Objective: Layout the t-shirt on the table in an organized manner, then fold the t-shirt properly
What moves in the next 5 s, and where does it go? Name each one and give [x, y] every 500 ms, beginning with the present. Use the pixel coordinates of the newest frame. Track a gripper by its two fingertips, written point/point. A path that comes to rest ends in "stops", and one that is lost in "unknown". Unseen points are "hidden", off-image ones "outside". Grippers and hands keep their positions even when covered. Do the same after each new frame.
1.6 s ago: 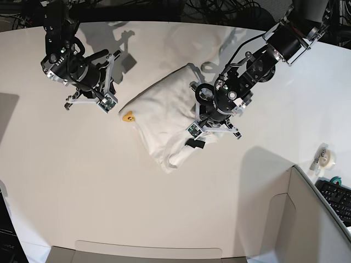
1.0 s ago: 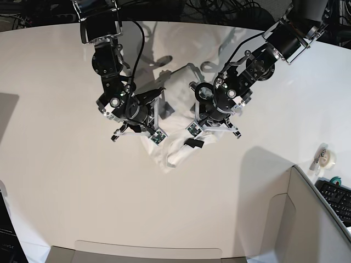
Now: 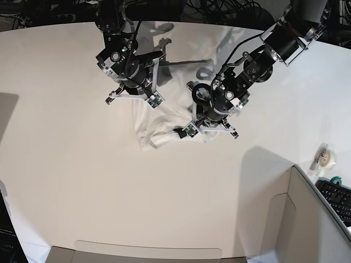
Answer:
white t-shirt: [172, 102] [171, 100] [169, 98] [169, 98] [169, 98] [169, 98] [171, 98] [115, 97] [48, 84] [48, 84] [56, 78]
robot's left gripper: [201, 106]/[201, 106] [195, 107]/[195, 107] [187, 117]/[187, 117] [194, 133]/[193, 133] [257, 119]/[257, 119] [275, 97]/[274, 97] [276, 90]/[276, 90] [274, 88]/[274, 88] [272, 86]/[272, 86] [271, 86]/[271, 86] [279, 80]/[279, 80]
robot's right gripper: [143, 85]/[143, 85] [147, 82]/[147, 82] [152, 79]/[152, 79] [147, 90]/[147, 90] [89, 102]/[89, 102] [156, 104]/[156, 104] [163, 92]/[163, 92] [98, 89]/[98, 89] [27, 82]/[27, 82] [14, 106]/[14, 106] [63, 43]/[63, 43]

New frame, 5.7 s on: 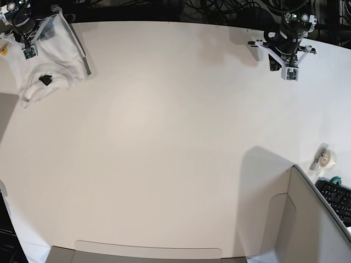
white t-shirt: [45, 60] [67, 74] [88, 89] [91, 90] [82, 83] [81, 82] [82, 83] [80, 92] [55, 93] [34, 86] [30, 84]
robot's left gripper: [272, 66]/[272, 66] [272, 64]/[272, 64] [272, 58]/[272, 57] [272, 53]/[271, 52] [258, 48]/[258, 48] [254, 46]/[254, 46] stops
robot's right gripper: [35, 35]/[35, 35] [47, 42]/[47, 42] [91, 65]/[91, 65] [76, 63]/[76, 63] [67, 61]/[67, 61] [75, 90]/[75, 90] [82, 91]/[82, 91] [92, 97]/[92, 97] [50, 94]/[50, 94] [37, 89]/[37, 89] [14, 108]/[13, 108]

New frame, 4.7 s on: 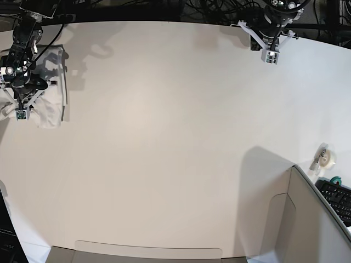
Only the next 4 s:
robot's left gripper: [253, 46]/[253, 46] [251, 46]/[251, 46] [248, 46]/[248, 46] [249, 48]/[248, 48] [246, 26]/[246, 26] outside outside outside outside
robot's right gripper: [34, 93]/[34, 93] [32, 115]/[32, 115] [91, 70]/[91, 70] [92, 4]/[92, 4] outside outside outside outside [145, 4]/[145, 4]

